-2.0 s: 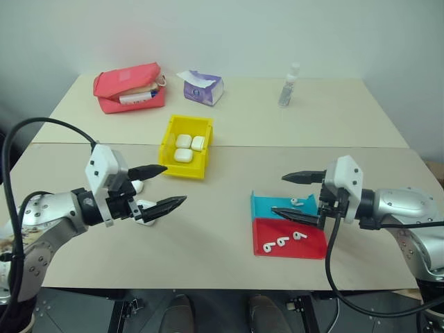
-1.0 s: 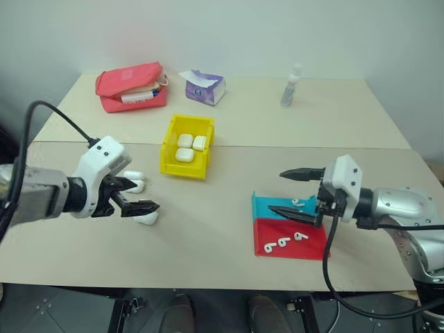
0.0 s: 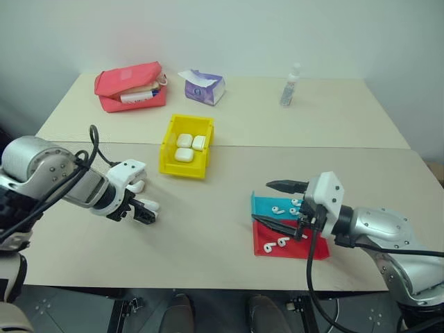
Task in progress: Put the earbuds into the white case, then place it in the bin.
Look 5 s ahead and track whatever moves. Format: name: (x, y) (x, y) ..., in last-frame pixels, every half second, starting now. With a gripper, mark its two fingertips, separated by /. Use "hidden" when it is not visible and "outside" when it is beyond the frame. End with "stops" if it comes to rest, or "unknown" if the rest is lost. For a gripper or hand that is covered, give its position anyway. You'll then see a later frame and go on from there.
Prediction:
white earbud charging case: (147, 212) (147, 212) (147, 212) (144, 164) (195, 149) (230, 159) (246, 172) (242, 179) (243, 185) (242, 187) (240, 189)
left gripper: (136, 203)/(155, 221) (141, 206)/(160, 222) (139, 210)/(157, 220) (140, 167)/(162, 173) (191, 148)/(210, 167) (226, 153)/(243, 182) (242, 163)/(257, 197) (238, 167)/(253, 202) (239, 173)/(254, 207) (238, 176)/(253, 210) (237, 178)/(252, 213)
right gripper: (266, 185)/(251, 215) (263, 184)/(248, 214) (262, 187)/(247, 217) (265, 187)/(250, 216) (275, 173)/(261, 204) (287, 178)/(278, 205) (296, 198)/(295, 215) (300, 217)/(304, 236) (302, 228)/(305, 244) (301, 229)/(302, 245) (300, 231)/(301, 244)

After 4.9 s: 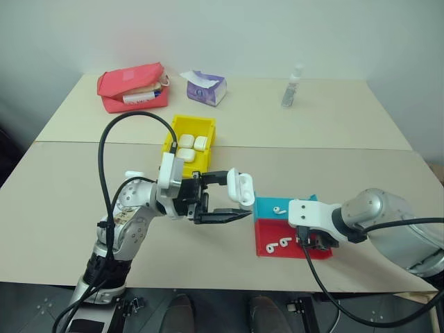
white earbud charging case: (241, 189) (239, 191) (240, 184) (247, 167) (253, 154) (252, 156) (248, 159) (244, 159) (240, 159) (239, 160) (237, 161)
white earbud: (300, 236) (301, 237) (294, 218) (276, 169) (261, 131) (257, 139) (252, 149) (248, 150) (244, 150) (242, 151) (240, 152)
left gripper: (237, 178)/(253, 212) (235, 180)/(251, 214) (236, 174)/(251, 208) (243, 158)/(257, 192) (248, 146)/(262, 179) (247, 148)/(262, 182) (243, 149)/(258, 182) (240, 150)/(255, 182) (236, 150)/(252, 182) (234, 152)/(250, 184) (233, 152)/(249, 184)
right gripper: (300, 230)/(301, 245) (301, 234)/(302, 242) (293, 215)/(293, 221) (274, 166)/(271, 172) (257, 128)/(253, 135) (255, 134)/(250, 143) (268, 123)/(252, 153) (280, 154)/(273, 174) (290, 180)/(291, 194) (290, 194)/(296, 205) (290, 200)/(296, 210)

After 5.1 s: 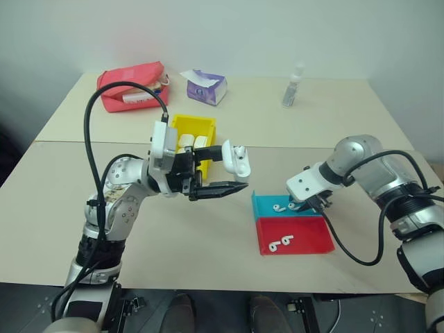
white earbud charging case: (237, 161) (236, 161) (238, 159) (238, 158) (237, 157) (239, 155) (241, 154) (241, 156) (241, 156) (243, 159) (247, 163)
white earbud: (240, 152) (239, 152) (241, 149) (241, 149) (241, 148) (243, 146) (244, 147) (245, 149) (245, 149) (246, 152) (253, 160)
white earbud: (294, 207) (293, 207) (293, 207) (286, 197) (277, 185) (269, 149) (255, 143) (247, 157) (246, 163) (248, 164) (255, 169)
left gripper: (232, 153)/(249, 184) (232, 153)/(248, 184) (234, 151)/(250, 182) (233, 150)/(250, 181) (233, 149)/(250, 181) (235, 148)/(251, 178) (237, 149)/(252, 177) (237, 151)/(251, 180) (237, 151)/(250, 180) (239, 152)/(252, 181) (243, 155)/(256, 179)
right gripper: (290, 201)/(296, 212) (290, 204)/(294, 214) (292, 205)/(295, 212) (284, 194)/(286, 202) (275, 181)/(275, 189) (266, 147)/(263, 156) (252, 141)/(248, 150) (245, 152)/(241, 165) (248, 152)/(245, 176) (254, 146)/(251, 164) (238, 147)/(236, 151)

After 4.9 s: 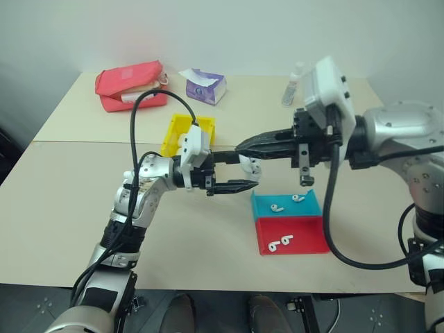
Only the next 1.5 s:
white earbud charging case: (250, 164) (232, 156) (214, 148) (198, 142)
left gripper: (247, 156)/(259, 183) (228, 150)/(244, 164) (209, 143)/(229, 145) (192, 139)/(215, 132)
right gripper: (237, 146)/(234, 151) (244, 150)/(242, 154) (251, 154)/(250, 157) (257, 159)/(256, 161)

